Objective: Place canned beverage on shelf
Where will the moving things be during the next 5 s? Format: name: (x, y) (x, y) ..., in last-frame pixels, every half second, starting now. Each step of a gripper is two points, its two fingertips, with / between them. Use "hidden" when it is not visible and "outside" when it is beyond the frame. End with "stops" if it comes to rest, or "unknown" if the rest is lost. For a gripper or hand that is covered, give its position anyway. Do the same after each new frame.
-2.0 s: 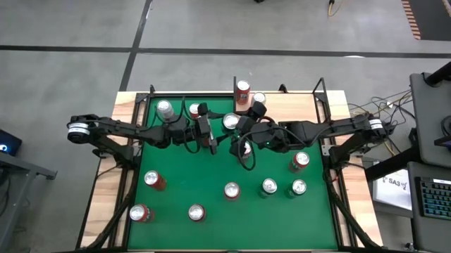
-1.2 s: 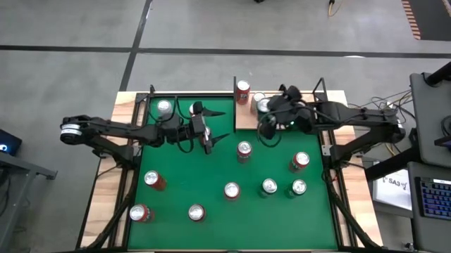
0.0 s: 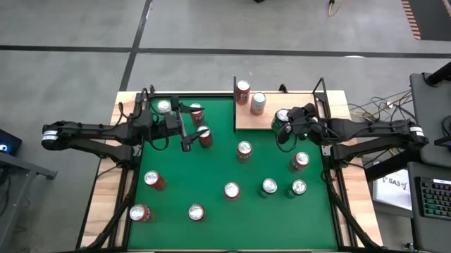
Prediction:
green soda can: (280, 120) (279, 115) (276, 115) (275, 115) (274, 115) (274, 115) (273, 116) (274, 113) (274, 111) stops
robot's right gripper: (276, 119)/(286, 111) (275, 111)/(284, 104) (271, 114)/(279, 105) (270, 113)/(278, 105) (270, 111)/(280, 100) (265, 111)/(271, 103) (276, 121)/(277, 120) (280, 112)/(281, 112) (277, 113)/(277, 112) stops

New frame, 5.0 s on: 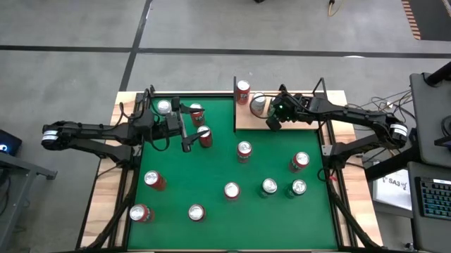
robot's right gripper: (277, 112)/(277, 111) (277, 111)/(277, 111) (278, 110)/(278, 110) (278, 109)/(278, 109) (276, 95)/(276, 95) (275, 98)/(275, 98) (273, 100)/(273, 100) (271, 98)/(271, 98) (277, 110)/(277, 110) stops

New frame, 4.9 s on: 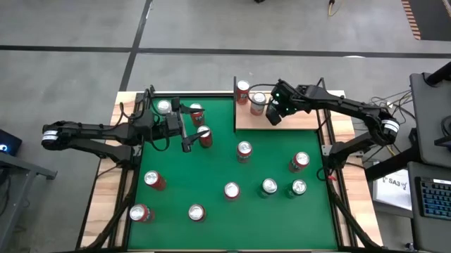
robot's left gripper: (205, 111)/(209, 129) (205, 111)/(209, 129) (205, 111)/(209, 130) (205, 111)/(209, 130) (205, 111)/(209, 130) (206, 114)/(209, 133) (213, 135)/(212, 153) (205, 143)/(209, 158) (201, 135)/(204, 150) (200, 123)/(205, 137) (201, 121)/(206, 135)
robot's right gripper: (279, 110)/(279, 109) (276, 109)/(276, 109) (268, 97)/(268, 97) (269, 98)/(269, 98) (270, 100)/(271, 100) (270, 92)/(270, 92) (266, 108)/(267, 108) (261, 139)/(261, 139) (257, 144)/(257, 144) stops

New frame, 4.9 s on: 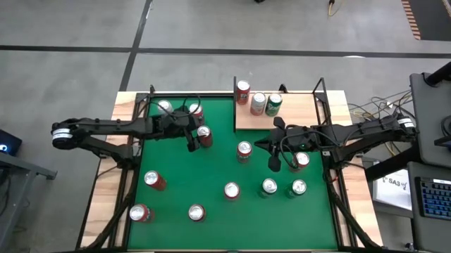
red soda can: (205, 136) (205, 136) (205, 138) (206, 138) (209, 136) (216, 140) (222, 140) (229, 138) (233, 138) (239, 133) (258, 122)
robot's left gripper: (201, 121)/(205, 135) (203, 124)/(207, 138) (204, 127)/(208, 140) (207, 130)/(211, 142) (210, 129)/(214, 140) (218, 131)/(221, 144) (225, 129)/(227, 143) (234, 129)/(236, 143) (237, 129)/(239, 144) (235, 124)/(238, 144) (228, 120)/(230, 140)
robot's right gripper: (254, 144)/(254, 144) (254, 144)/(254, 144) (254, 144)/(254, 144) (254, 144)/(254, 143) (253, 143)/(253, 143) (243, 145)/(243, 144) (240, 149)/(242, 140) (237, 149)/(241, 134) (232, 148)/(236, 132) (235, 143)/(240, 130) (254, 129)/(261, 118)

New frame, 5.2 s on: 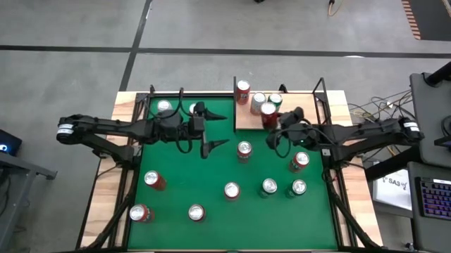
red soda can: (269, 116) (293, 114) (295, 115) (295, 115) (295, 116) (295, 116) (295, 117) (295, 117) (292, 117) (291, 117) hidden
robot's left gripper: (226, 119)/(229, 139) (226, 118)/(228, 139) (220, 110)/(225, 130) (220, 115)/(224, 132) (213, 112)/(217, 129) stops
robot's right gripper: (264, 123)/(273, 114) (285, 117)/(296, 114) (288, 117)/(299, 115) (288, 117)/(300, 115) (288, 117)/(300, 116) (288, 118)/(300, 117) (287, 118)/(301, 117) (286, 115)/(301, 115) (287, 106)/(303, 105) (276, 101)/(290, 96) (271, 126)/(282, 120)

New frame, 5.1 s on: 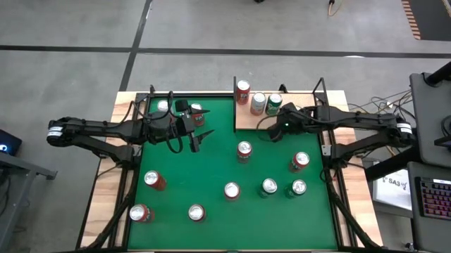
robot's right gripper: (275, 128)/(284, 124) (298, 129)/(298, 129) (297, 120)/(297, 120) (297, 117)/(297, 117) (292, 118)/(292, 118) (295, 111)/(295, 111) (294, 106)/(294, 106) (293, 102)/(293, 102) (293, 98)/(293, 98) (291, 99)/(291, 99) (289, 99)/(289, 99)

